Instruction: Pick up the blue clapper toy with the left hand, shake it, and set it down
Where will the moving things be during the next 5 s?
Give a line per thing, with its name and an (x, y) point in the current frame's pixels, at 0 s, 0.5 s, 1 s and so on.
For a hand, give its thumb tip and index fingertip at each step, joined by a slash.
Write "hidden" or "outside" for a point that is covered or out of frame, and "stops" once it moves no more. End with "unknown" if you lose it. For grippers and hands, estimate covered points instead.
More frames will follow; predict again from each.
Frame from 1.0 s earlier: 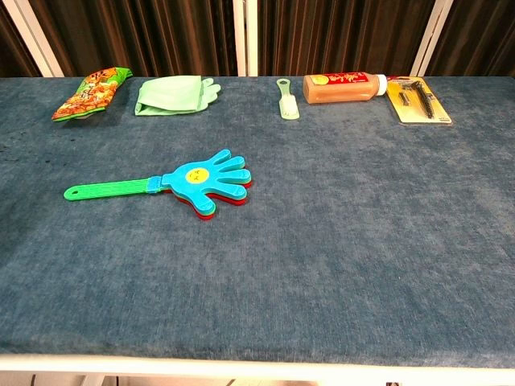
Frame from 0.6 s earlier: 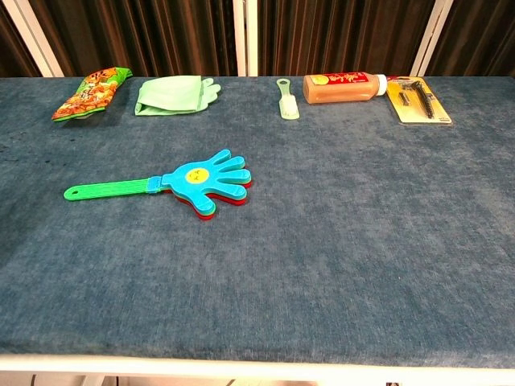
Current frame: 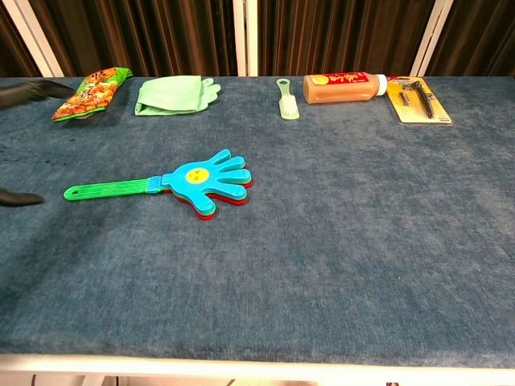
blue hand-shaped clapper toy: (172, 183) (172, 183) (172, 183) (172, 179) (173, 152) (164, 154) (162, 154) (156, 118) (118, 39) (69, 24) (158, 119)
left robot hand: (43, 199)/(75, 92) (123, 219)/(148, 138) (142, 210)/(151, 143) (145, 190)/(151, 143) (142, 159)/(145, 139) (134, 176)/(135, 160) (129, 180)/(133, 151) (132, 157)/(120, 139) (108, 118)/(105, 102) (92, 71)/(89, 62) (122, 128)/(116, 120)

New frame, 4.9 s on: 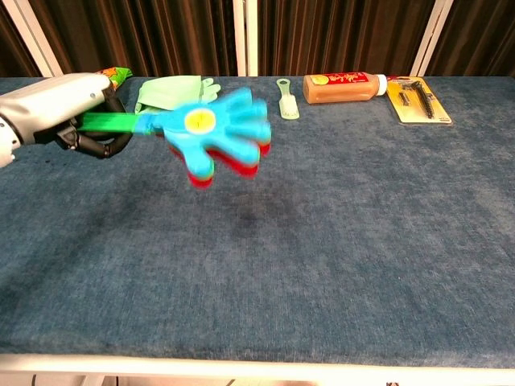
blue hand-shaped clapper toy: (170, 129) (85, 50) (80, 27) (153, 87) (118, 26) (62, 10) (133, 112) (165, 127) (195, 154) (225, 191) (225, 191)
left robot hand: (126, 137)/(121, 129) (93, 72)/(89, 65) (91, 63)/(84, 54) (117, 113)/(106, 103) (99, 83)/(86, 72) (81, 61)/(73, 51) (99, 127)/(93, 117) (122, 138)/(115, 129) (148, 152)/(150, 132) (109, 156)/(122, 79) outside

